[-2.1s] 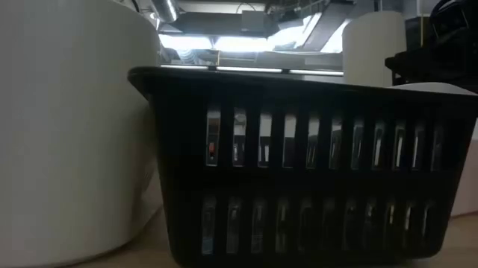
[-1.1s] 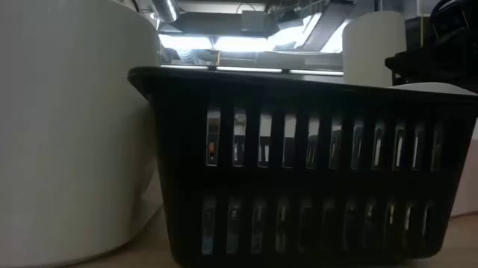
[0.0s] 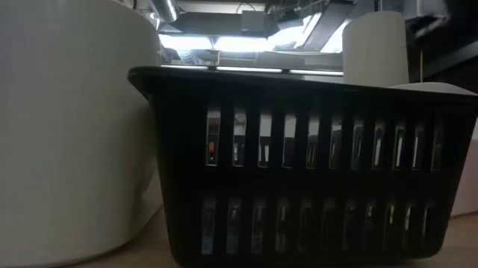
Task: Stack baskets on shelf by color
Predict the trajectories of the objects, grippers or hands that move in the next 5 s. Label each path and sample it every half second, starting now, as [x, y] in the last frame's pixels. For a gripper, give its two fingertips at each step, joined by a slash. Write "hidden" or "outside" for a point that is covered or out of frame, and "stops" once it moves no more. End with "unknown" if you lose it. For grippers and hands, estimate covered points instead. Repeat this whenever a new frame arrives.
white basket with handle slots: hidden hidden hidden hidden hidden hidden hidden hidden hidden [338, 2] [296, 0]

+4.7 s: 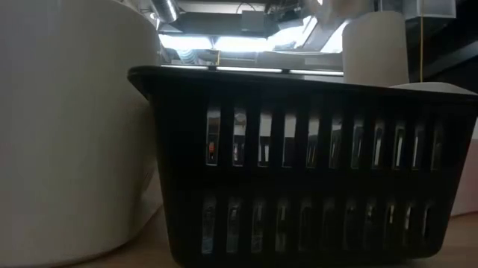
white basket with handle slots: [338, 2] [287, 16] [267, 54] [286, 67] [305, 80] [310, 84] [310, 87] stops
right gripper: outside outside [285, 61]/[288, 60] [304, 70]/[307, 69] [324, 79]/[327, 79] [330, 83]/[333, 82] [330, 80]/[334, 84] [325, 71]/[328, 75] [320, 64]/[323, 68] outside outside

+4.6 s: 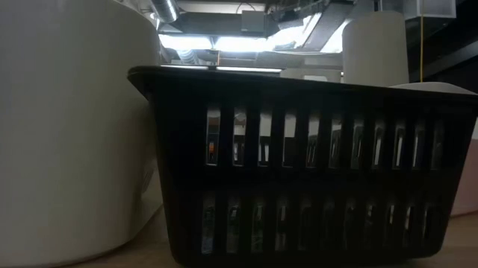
right gripper: outside outside outside outside [375, 68]/[380, 70] [324, 72]/[329, 75] [284, 75]/[288, 78] [292, 64]/[297, 67] [341, 39]/[346, 42] [358, 48]/[376, 65] [347, 58]/[371, 80]

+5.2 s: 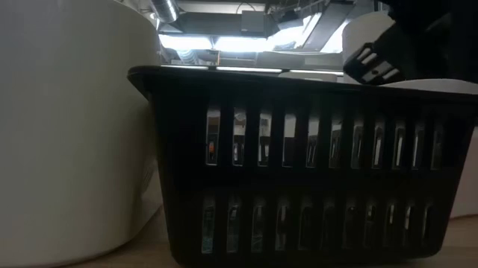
white basket with handle slots: [425, 149] [426, 149] [427, 150] hidden hidden [296, 21] [303, 65] [304, 66] [304, 69] [305, 77] [305, 77]
right gripper: [344, 69]/[366, 89] [353, 74]/[369, 87] [363, 79]/[371, 86] outside outside [288, 13]/[292, 13] [297, 54]/[300, 55] [294, 49]/[298, 51] [294, 43]/[298, 45] [306, 34]/[310, 37] [366, 14]/[370, 15]

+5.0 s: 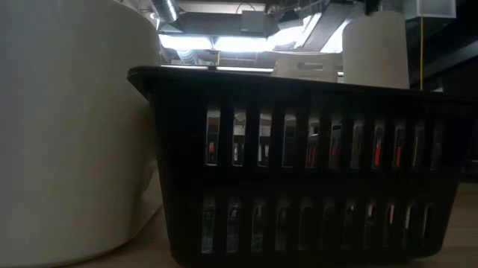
black slotted basket: hidden hidden hidden hidden hidden hidden hidden hidden [207, 61] [203, 65] [197, 72]
right gripper: [366, 14]/[370, 15] [409, 79]/[415, 87] [397, 82]/[403, 88] [388, 85]/[392, 89] stops
left gripper: outside outside outside outside [131, 117]/[146, 117] [143, 121]/[154, 121] [151, 123]/[155, 123] [174, 95]/[178, 95] [196, 68]/[201, 68] [202, 61]/[207, 61] [197, 69]/[201, 69]

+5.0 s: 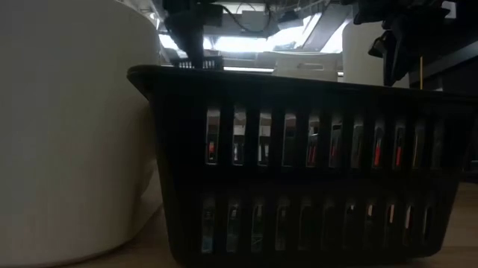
black slotted basket: [306, 167] [306, 167] [306, 167] [306, 167] [306, 167] [306, 167] [306, 167] [306, 167] [245, 163] stops
black slotted basket: [197, 72] hidden hidden hidden hidden hidden hidden hidden [190, 93] stops
right gripper: [385, 85]/[389, 89] [385, 85]/[389, 89] [385, 85]/[389, 89] [385, 85]/[389, 89] [385, 85]/[389, 89] [404, 81]/[409, 85] [422, 78]/[428, 82] [441, 74]/[448, 78] [440, 74]/[447, 78] stops
left gripper: [197, 69]/[201, 69] [184, 89]/[188, 89] [182, 77]/[190, 77] [190, 28]/[199, 30] outside outside outside [228, 153]/[235, 153] [246, 139]/[252, 137] [261, 103]/[267, 99] [262, 107]/[269, 104]

